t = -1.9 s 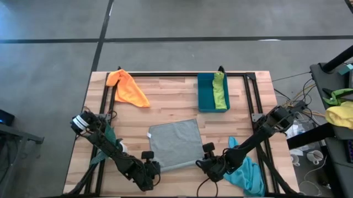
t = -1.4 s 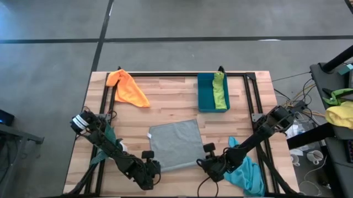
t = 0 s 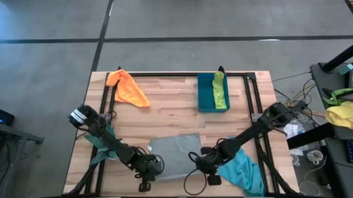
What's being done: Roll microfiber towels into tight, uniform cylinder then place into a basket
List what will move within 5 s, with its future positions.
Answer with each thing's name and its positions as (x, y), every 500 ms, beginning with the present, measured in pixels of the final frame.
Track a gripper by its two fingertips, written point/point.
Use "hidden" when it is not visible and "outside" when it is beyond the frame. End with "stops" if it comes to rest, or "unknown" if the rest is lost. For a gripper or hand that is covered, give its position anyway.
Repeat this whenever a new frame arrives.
robot's left gripper: (154, 181)/(154, 181) (156, 175)/(156, 175) (158, 175)/(158, 175) (158, 183)/(158, 183) (158, 185)/(158, 185) (158, 182)/(158, 182) (161, 177)/(160, 181) (162, 178)/(162, 183) (163, 181)/(163, 182) (158, 179)/(158, 180) (164, 152)/(164, 157)
robot's right gripper: (205, 173)/(205, 173) (206, 166)/(206, 166) (206, 165)/(206, 165) (212, 176)/(212, 176) (212, 178)/(212, 178) (210, 174)/(210, 174) (209, 172)/(209, 172) (208, 173)/(208, 170) (203, 174)/(203, 172) (191, 161)/(190, 158) (184, 152)/(184, 150)

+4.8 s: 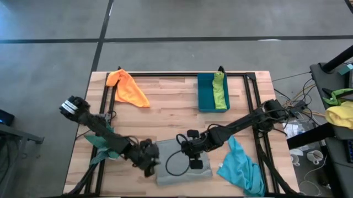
gray microfiber towel: (181, 160) (181, 160) (179, 146) (180, 140) (180, 140) (180, 140) (180, 140) (179, 139) (178, 139) (173, 141) (173, 143)
robot's left gripper: (160, 158)/(160, 163) (165, 147)/(166, 152) (164, 126)/(166, 130) (161, 131)/(163, 136) (166, 133)/(168, 137) (165, 135)/(167, 139) (165, 133)/(166, 137) (164, 129)/(165, 134) (166, 132)/(167, 137) (157, 162)/(157, 167) (157, 159)/(158, 163)
robot's right gripper: (186, 154)/(186, 152) (189, 153)/(189, 150) (192, 139)/(192, 137) (184, 133)/(184, 130) (177, 157)/(176, 154) (175, 172)/(175, 170) (177, 157)/(177, 155) (182, 171)/(181, 168) (188, 162)/(188, 160) (189, 158)/(189, 155) (186, 163)/(185, 161)

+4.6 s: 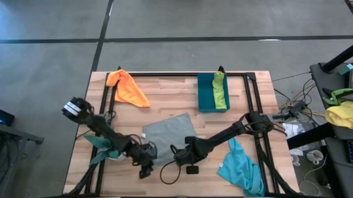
gray microfiber towel: (172, 141) (173, 143) (174, 145) (174, 146) (174, 146) (174, 146) (174, 145) (175, 147) (176, 158) stops
robot's left gripper: (153, 165)/(153, 170) (158, 158)/(159, 162) (157, 168)/(157, 173) (159, 172)/(159, 179) (160, 173)/(159, 181) (159, 176)/(159, 184) (158, 171)/(158, 179) (157, 175)/(157, 175) (153, 190)/(153, 190) (153, 150)/(153, 150) (153, 146)/(153, 146)
robot's right gripper: (189, 158)/(189, 155) (183, 162)/(183, 160) (192, 166)/(191, 163) (211, 171)/(209, 163) (212, 168)/(210, 161) (205, 164)/(203, 157) (204, 164)/(202, 157) (201, 162)/(201, 162) (205, 177)/(205, 177) (199, 153)/(199, 153) (195, 145)/(195, 145)

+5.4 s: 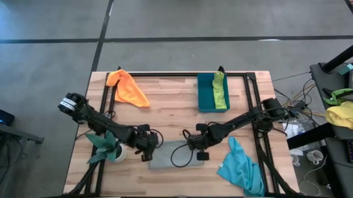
robot's left gripper: (154, 144)/(154, 144) (154, 144)/(155, 148) (156, 146)/(156, 150) (156, 137)/(157, 139) (154, 145)/(154, 145) (153, 145)/(153, 145) (153, 145)/(154, 146) (154, 146)/(155, 146) (154, 145)/(157, 147) (155, 142)/(158, 144) (158, 148)/(161, 150)
robot's right gripper: (197, 144)/(197, 144) (196, 153)/(197, 147) (196, 160)/(197, 155) (196, 161)/(197, 156) stops

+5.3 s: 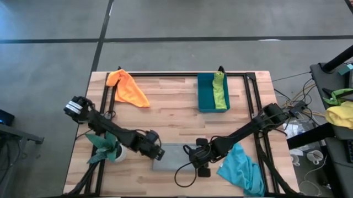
gray microfiber towel: (179, 157) (177, 155) (177, 151) (178, 147) (178, 147) (177, 146) (177, 146) (177, 146) (170, 148) stops
robot's left gripper: (157, 147)/(160, 149) (160, 137)/(163, 139) (162, 140)/(164, 144) (161, 146)/(164, 149) (160, 150)/(162, 154) (159, 152)/(161, 156) (154, 156)/(154, 160) (157, 145)/(158, 149) (159, 168)/(159, 172) (152, 166)/(150, 170) (152, 165)/(147, 168)
robot's right gripper: (196, 163)/(196, 158) (195, 164)/(195, 160) (192, 159)/(192, 154) (196, 142)/(196, 137) (204, 142)/(209, 137) (207, 152)/(214, 148) (198, 163)/(202, 158) (194, 160)/(196, 153) (189, 138)/(187, 129) (182, 179)/(177, 171) (173, 180)/(168, 173)

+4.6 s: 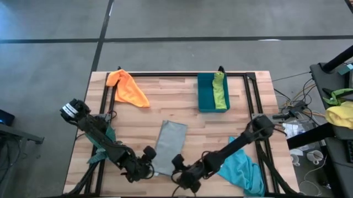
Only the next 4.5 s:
robot's left gripper: (152, 166)/(149, 170) (153, 166)/(148, 169) (156, 169)/(154, 171) (159, 175)/(159, 175) (171, 168)/(171, 168) (169, 171)/(169, 171) (168, 171)/(168, 171) (165, 174)/(165, 174) (163, 179)/(163, 179) (160, 172)/(160, 172)
robot's right gripper: (178, 180)/(173, 173) (174, 179)/(169, 172) (175, 175)/(172, 170) (178, 172)/(178, 172) (194, 172)/(193, 169) (190, 175)/(188, 168) (187, 178)/(184, 172) (184, 173)/(184, 173) (184, 176)/(184, 176) (179, 166)/(179, 166)

